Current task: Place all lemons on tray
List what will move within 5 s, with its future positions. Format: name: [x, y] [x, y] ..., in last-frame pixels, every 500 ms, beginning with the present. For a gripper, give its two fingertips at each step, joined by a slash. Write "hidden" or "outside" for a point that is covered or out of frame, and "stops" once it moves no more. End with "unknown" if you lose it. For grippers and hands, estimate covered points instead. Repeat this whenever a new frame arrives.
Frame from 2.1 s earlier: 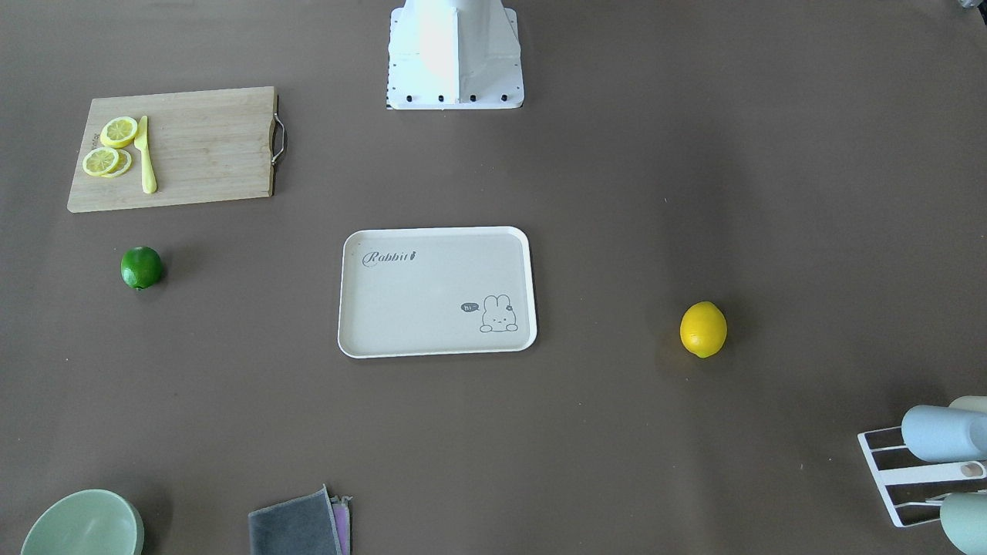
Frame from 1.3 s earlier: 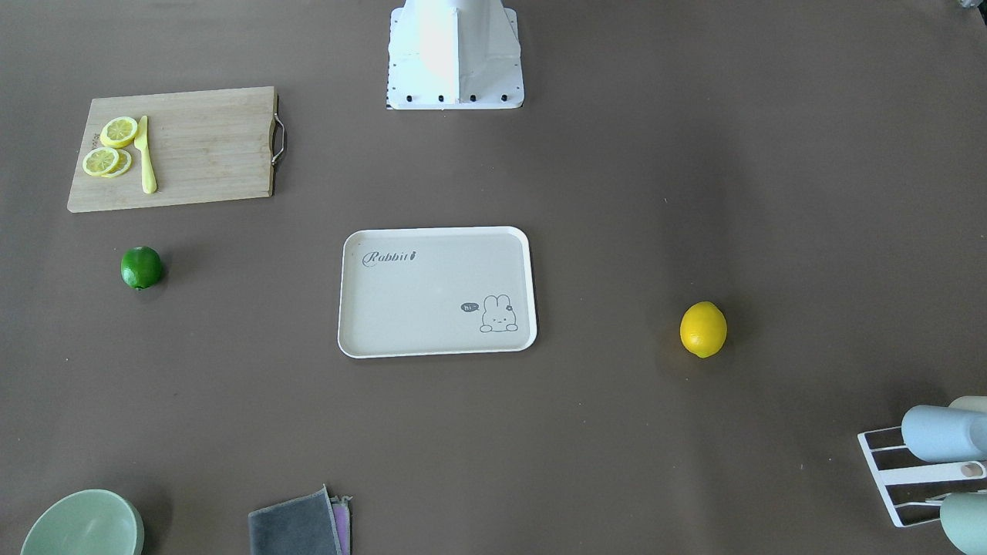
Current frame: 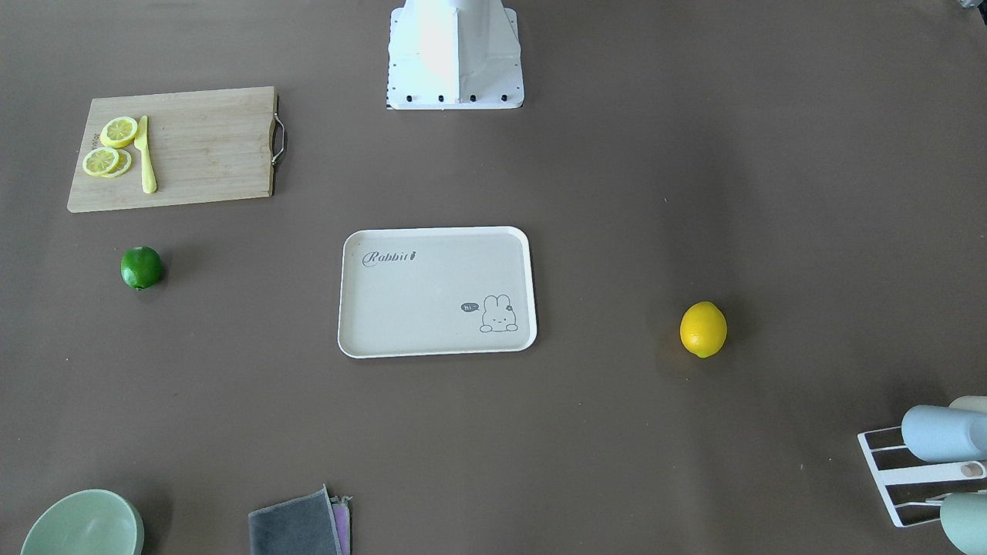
robot's left gripper: outside outside outside outside outside/[961, 286] [979, 305]/[916, 290] [932, 310]/[872, 297] [884, 315]/[826, 303] [858, 317]/[801, 306] [840, 322]/[782, 310] [832, 323]/[775, 311]
robot's right gripper: outside outside outside outside outside [62, 282]/outside [124, 278]/[64, 293] [151, 265]/[95, 277] [165, 258]/[110, 270] [169, 260]/[117, 271] [170, 261]/[138, 269]

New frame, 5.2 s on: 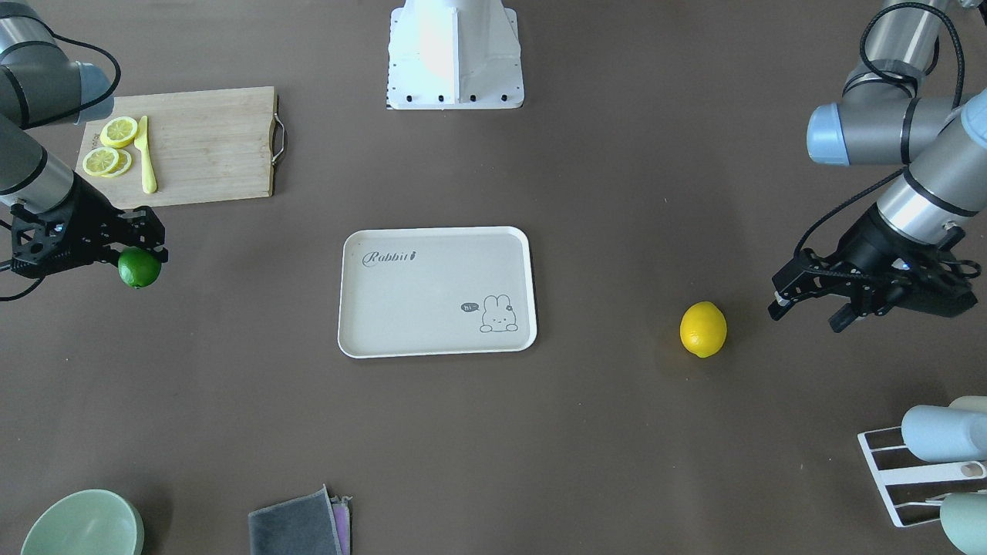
green lime: [139, 265] [150, 251] [170, 246] [189, 241] [201, 238] [213, 235] [229, 234] [285, 251] [341, 267] [376, 279] [394, 287]
yellow lemon: [703, 328] [703, 328] [703, 328] [701, 329] [691, 330] [681, 332] [666, 331] [593, 312] [519, 292] [488, 284] [489, 285]
robot's left gripper: [830, 327]/[772, 316] [772, 333]/[716, 320] [731, 329]/[677, 314] [737, 336]/[683, 318] [736, 340]/[682, 324] [712, 341]/[672, 331] [686, 342]/[645, 332] [599, 323]/[557, 316] [513, 294]/[472, 289] stops
robot's right gripper: [167, 260]/[134, 269] [179, 247]/[143, 256] [203, 240]/[166, 248] [219, 238]/[183, 245] [229, 233]/[193, 240] [242, 230]/[207, 238] [254, 229]/[219, 237] [301, 226]/[266, 233] [370, 257]/[335, 262] [414, 287]/[380, 291] [420, 290]/[387, 294]

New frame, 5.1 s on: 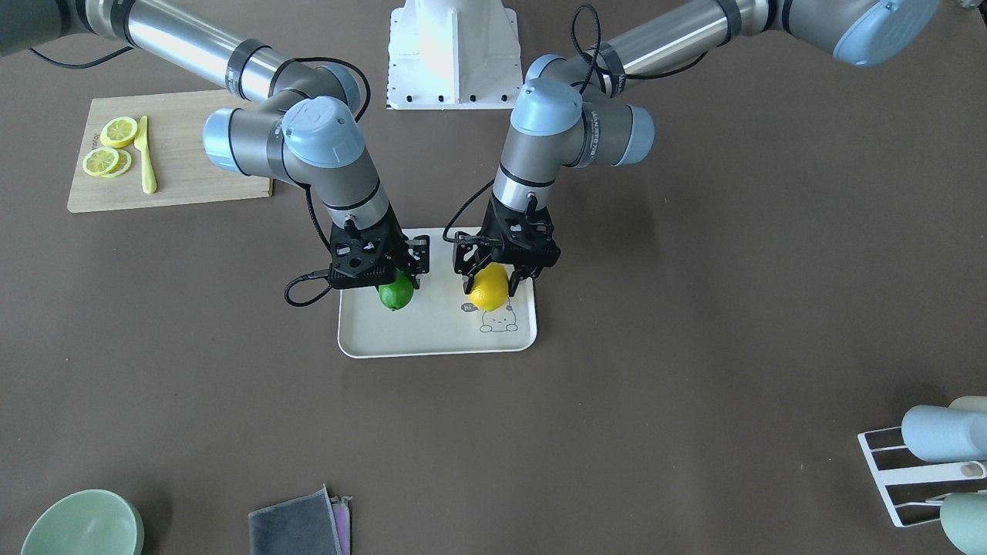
robot's left gripper: [507, 294]/[468, 291] [506, 292]/[465, 288] [536, 300]/[480, 292] [637, 316]/[578, 301] [798, 321]/[732, 309] [953, 303]/[881, 295] outside outside stops
robot's right gripper: [419, 291]/[387, 294] [420, 291]/[382, 294] [424, 290]/[370, 295] [377, 295]/[318, 309] [292, 308]/[228, 323] [180, 315]/[113, 323] outside outside outside stops

